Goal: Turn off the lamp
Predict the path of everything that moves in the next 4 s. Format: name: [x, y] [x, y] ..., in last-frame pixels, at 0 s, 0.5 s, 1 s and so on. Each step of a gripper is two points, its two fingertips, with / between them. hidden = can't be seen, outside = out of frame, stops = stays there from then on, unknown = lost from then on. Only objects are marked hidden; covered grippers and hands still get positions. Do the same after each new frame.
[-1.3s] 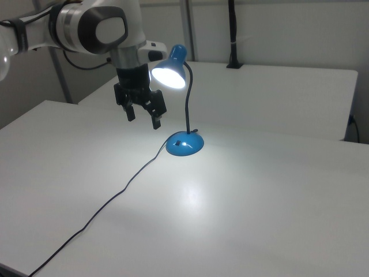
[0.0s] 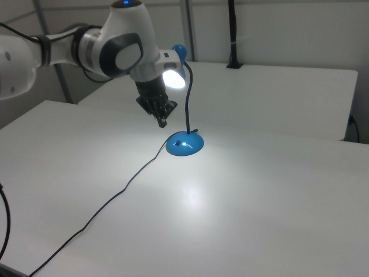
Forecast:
gripper: [164, 126]/[164, 126] [175, 131]/[175, 131] [182, 139]/[182, 139] [180, 141]/[179, 141] [179, 143]/[179, 143] [175, 145]/[175, 145] [169, 148]/[169, 148] [152, 143]/[138, 139] unknown

